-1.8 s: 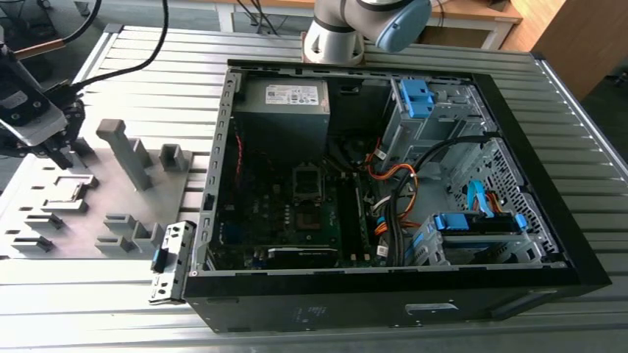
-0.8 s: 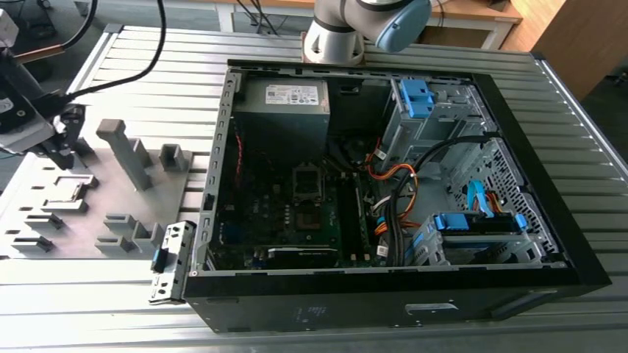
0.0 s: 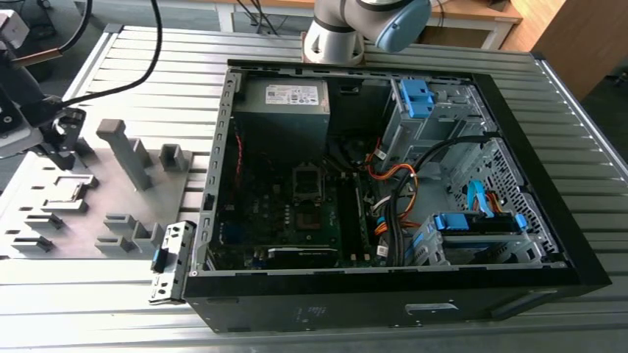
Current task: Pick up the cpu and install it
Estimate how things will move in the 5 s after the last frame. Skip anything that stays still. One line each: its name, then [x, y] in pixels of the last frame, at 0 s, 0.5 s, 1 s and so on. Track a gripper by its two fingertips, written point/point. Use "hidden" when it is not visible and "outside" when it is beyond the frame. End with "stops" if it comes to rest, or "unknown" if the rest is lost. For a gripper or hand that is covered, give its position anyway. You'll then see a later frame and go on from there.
gripper: [73, 173]/[73, 173] [68, 173]/[68, 173] [62, 175]/[61, 175] [62, 179]/[61, 179] [65, 183]/[64, 183] [67, 185]/[67, 185] [68, 186]/[67, 186] [65, 187]/[65, 187] stops

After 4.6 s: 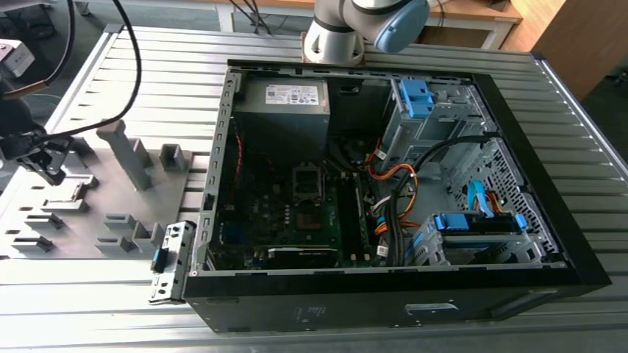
gripper: [64, 189]/[63, 189] [66, 192]/[65, 192] [67, 194]/[67, 194] [68, 196]/[68, 196] [67, 197]/[67, 197] [68, 198]/[67, 198] [68, 198]/[68, 198] [68, 198]/[67, 198] [67, 198]/[67, 198] [67, 198]/[66, 198] [73, 198]/[60, 198]

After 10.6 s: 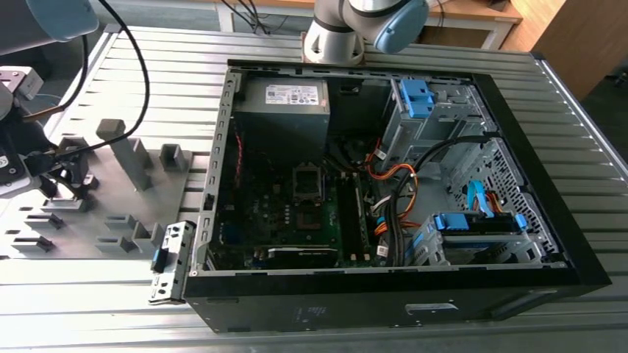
silver square CPU chip: [65, 192] [65, 192] [65, 192] [65, 192] [64, 192] [63, 189] [59, 186] [54, 181] [49, 176] [42, 168] [34, 162]
gripper: [86, 200]/[59, 201] [85, 201]/[60, 201] [85, 201]/[60, 201] [85, 201]/[60, 201] [85, 200]/[60, 201] [83, 198]/[58, 199] [80, 195]/[54, 196] [75, 191]/[49, 191] [70, 185]/[43, 186] [64, 178]/[36, 179] [56, 171]/[28, 172]

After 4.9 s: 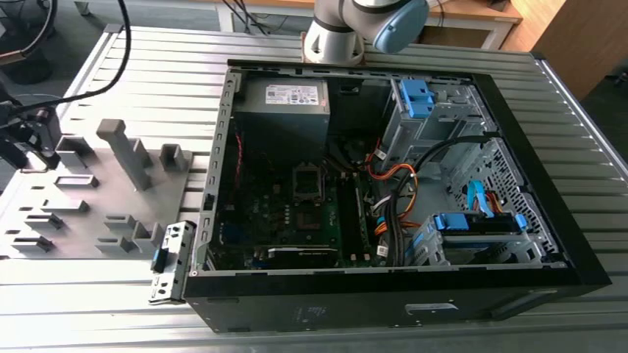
silver square CPU chip: [36, 164] [25, 154] [17, 146] [9, 135] hidden hidden hidden hidden hidden hidden hidden
gripper: [58, 173]/[29, 173] [50, 164]/[20, 165] [41, 155]/[10, 156] [33, 147]/[1, 148] [25, 139]/outside [15, 129]/outside [7, 121]/outside [6, 119]/outside [6, 119]/outside [7, 119]/outside [12, 119]/outside

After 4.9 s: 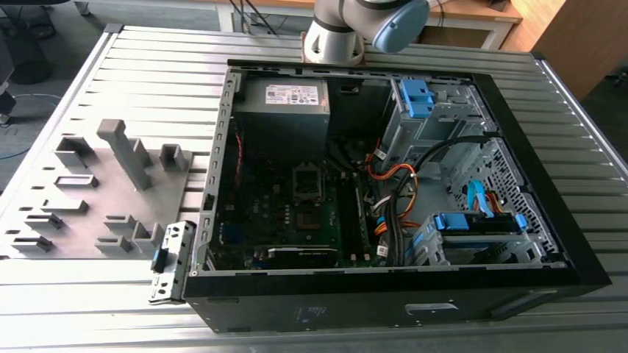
gripper: [10, 119]/outside [17, 119]/outside [21, 119]/outside stops

